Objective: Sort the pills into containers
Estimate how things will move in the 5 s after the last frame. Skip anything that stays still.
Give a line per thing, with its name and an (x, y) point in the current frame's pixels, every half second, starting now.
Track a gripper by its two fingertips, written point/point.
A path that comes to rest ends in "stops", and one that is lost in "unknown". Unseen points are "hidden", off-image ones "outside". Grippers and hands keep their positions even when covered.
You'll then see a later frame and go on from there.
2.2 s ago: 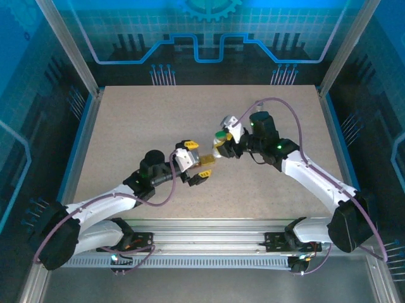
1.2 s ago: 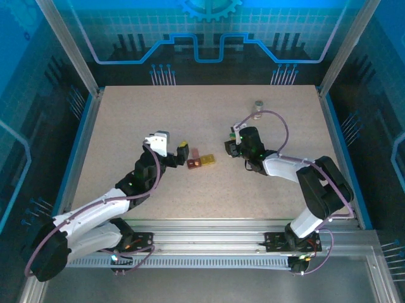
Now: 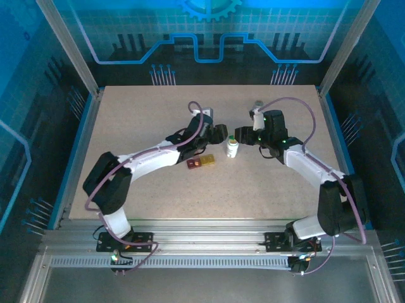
white pill bottle with green cap: (232, 146) (232, 146) (232, 146) (233, 146) (234, 146) (234, 146) (233, 146) (234, 134) (235, 111) stops
robot's left gripper: (211, 131)/(223, 130) (219, 137)/(229, 135) (220, 141)/(230, 140) (224, 142)/(231, 141) (225, 141)/(232, 140) (217, 128)/(228, 126) (168, 149)/(184, 148) (161, 158)/(177, 158) (160, 159)/(176, 158) (164, 167)/(177, 165) (177, 168)/(186, 166)
robot's right gripper: (236, 132)/(245, 131) (235, 135)/(243, 135) (235, 140)/(241, 140) (235, 140)/(241, 140) (237, 139)/(243, 139) (237, 125)/(252, 125) (224, 141)/(241, 136) (227, 134)/(236, 131) (229, 110)/(238, 108) (226, 113)/(241, 109) (230, 115)/(246, 111)

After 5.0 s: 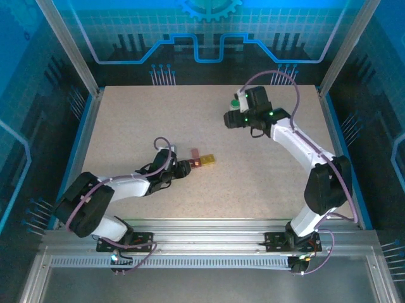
red and yellow pill organizer: (201, 162) (207, 160) (214, 159) (216, 158) (216, 158) (217, 157) (217, 159) (218, 159) (219, 159) (220, 157) (222, 153)
robot's left gripper: (178, 168)/(187, 166) (188, 166)/(194, 165) (201, 163)/(207, 162) (187, 151)/(192, 150) (194, 151)/(199, 150) (202, 153)/(207, 152) (208, 160)/(213, 159) (210, 161)/(215, 160) (213, 161)/(217, 161) (215, 158)/(218, 158) (211, 143)/(216, 144)
robot's right gripper: (228, 119)/(243, 115) (220, 144)/(232, 142) (221, 148)/(232, 147) (221, 153)/(229, 152) (221, 155)/(229, 154) (221, 154)/(228, 154) (221, 155)/(230, 154) (223, 152)/(230, 152) (219, 159)/(223, 160) (222, 158)/(225, 158) (233, 148)/(238, 149)

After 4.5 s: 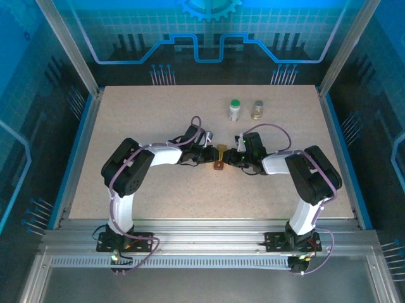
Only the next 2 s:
robot's left gripper: (215, 158)/(218, 158) (212, 144)/(217, 144) (151, 138)/(174, 141) (121, 150)/(144, 148) (126, 140)/(147, 138)
robot's right gripper: (222, 158)/(225, 158) (233, 149)/(238, 150) (263, 144)/(287, 144) (273, 145)/(295, 147) (263, 137)/(284, 134)

